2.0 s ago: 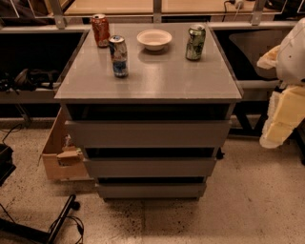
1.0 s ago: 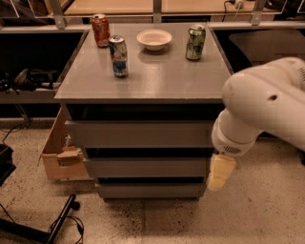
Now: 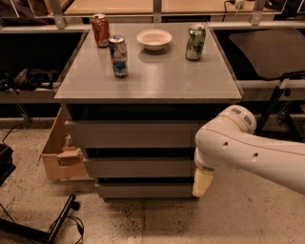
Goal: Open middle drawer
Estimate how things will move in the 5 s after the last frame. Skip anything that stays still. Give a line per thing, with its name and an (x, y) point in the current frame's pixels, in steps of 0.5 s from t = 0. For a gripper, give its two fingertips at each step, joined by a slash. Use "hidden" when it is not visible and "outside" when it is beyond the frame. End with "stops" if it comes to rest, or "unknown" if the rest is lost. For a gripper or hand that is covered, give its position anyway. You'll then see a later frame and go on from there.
grey drawer: (150, 164) (150, 164) (150, 164) (150, 164) (150, 164) (150, 164) (150, 166) (150, 173) (150, 177) stops
robot gripper: (197, 194)/(202, 143) (193, 202)/(195, 153) (191, 210)/(191, 162) (191, 203)/(190, 159) (191, 196)/(189, 154) (188, 194)/(188, 155) (191, 188)/(191, 158) (200, 188)/(197, 168) (208, 183)/(203, 172) (209, 184)/(204, 172) (210, 193)/(204, 169)

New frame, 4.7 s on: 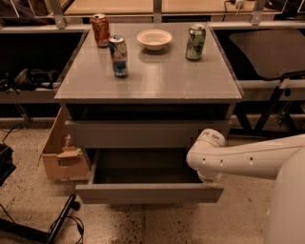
grey drawer: (150, 177) (150, 177) (150, 177) (150, 177) (150, 177) (150, 177) (150, 177) (150, 180) (150, 188) (150, 192) (150, 196)
robot gripper: (209, 184)/(204, 172) (210, 197)/(205, 168) (211, 207)/(206, 166) (209, 215)/(207, 170) (207, 219)/(206, 173) (202, 218)/(202, 173) (202, 222)/(201, 176) (208, 227)/(206, 187) (211, 220)/(208, 197) (212, 227)/(209, 203) (215, 233)/(212, 210)

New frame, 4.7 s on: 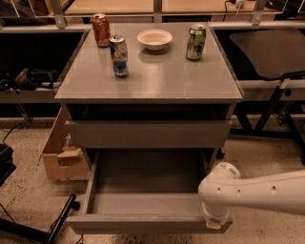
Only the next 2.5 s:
grey drawer: (150, 193) (150, 197) (150, 200) stops
robot gripper: (213, 228)/(210, 206) (215, 236)/(212, 212) (217, 241)/(214, 217) (219, 242)/(215, 220) (219, 242)/(215, 220) (221, 242)/(219, 216)

